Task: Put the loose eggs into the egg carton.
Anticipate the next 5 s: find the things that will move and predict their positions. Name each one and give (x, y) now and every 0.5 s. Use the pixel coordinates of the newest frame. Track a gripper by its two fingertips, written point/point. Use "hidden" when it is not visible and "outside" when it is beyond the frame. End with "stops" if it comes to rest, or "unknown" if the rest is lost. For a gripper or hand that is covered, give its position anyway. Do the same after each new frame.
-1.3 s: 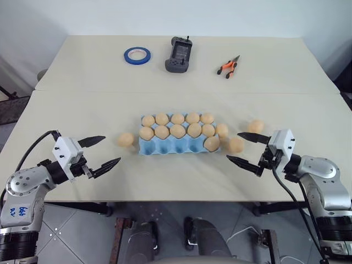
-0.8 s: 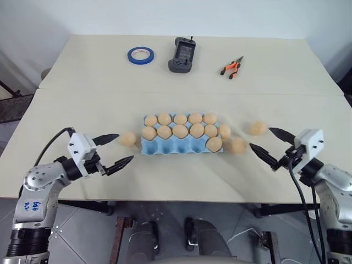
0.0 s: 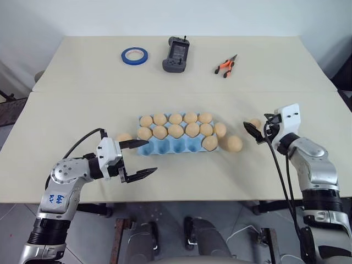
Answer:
brown egg: (255, 124) (232, 131) (210, 137) (194, 143) stops
brown egg: (234, 144) hidden hidden (235, 144) (235, 144) (235, 144) (235, 144) (228, 139) (226, 141) (231, 141) (236, 141)
left gripper: (149, 142)/(158, 168) (143, 142)/(153, 167) (137, 142)/(148, 166) (133, 142)/(145, 165) (143, 136)/(153, 160) (147, 137)/(157, 161) (151, 138)/(160, 162) (150, 140)/(159, 164) (147, 141)/(157, 165) (145, 141)/(156, 164) (144, 141)/(155, 164)
right gripper: (264, 114)/(244, 122) (240, 118)/(223, 131) (216, 122)/(203, 140) (208, 123)/(197, 145) (277, 142)/(259, 160) (255, 140)/(240, 158) (242, 141)/(231, 155) (234, 141)/(228, 149) (232, 140)/(227, 147) (235, 137)/(226, 147) (237, 134)/(225, 147)

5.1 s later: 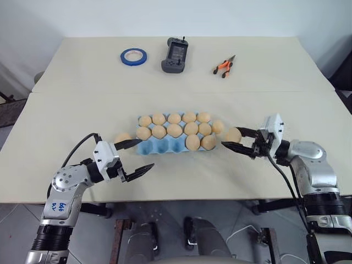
brown egg: (233, 136) (211, 140) (189, 144) (178, 146) stops
brown egg: (217, 127) (219, 127) (221, 128) (220, 128) (218, 127) (220, 126) (222, 124) (224, 121) (198, 128) (170, 140) (159, 145)
left gripper: (142, 140)/(155, 163) (145, 139)/(156, 162) (147, 137)/(158, 161) (152, 134)/(162, 159) (156, 131)/(166, 156) (155, 131)/(165, 155) (149, 131)/(160, 155) (142, 132)/(155, 155) (128, 135)/(142, 157) (118, 137)/(133, 158) (107, 141)/(124, 159)
right gripper: (233, 128)/(221, 142) (230, 124)/(217, 141) (227, 120)/(213, 140) (244, 122)/(228, 140) (244, 120)/(230, 138) (238, 117)/(225, 133) (232, 116)/(221, 130) (226, 115)/(217, 127) (202, 115)/(195, 133) (178, 119)/(174, 143) (187, 125)/(184, 151)

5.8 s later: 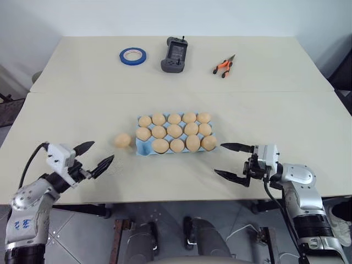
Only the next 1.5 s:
brown egg: (123, 141) (129, 142) (136, 144) (144, 145)
left gripper: (95, 142)/(114, 155) (115, 136)/(131, 150) (131, 136)/(143, 150) (147, 136)/(155, 151)
right gripper: (220, 145)/(214, 170) (216, 145)/(210, 171) (214, 144)/(208, 170) (212, 144)/(205, 169)

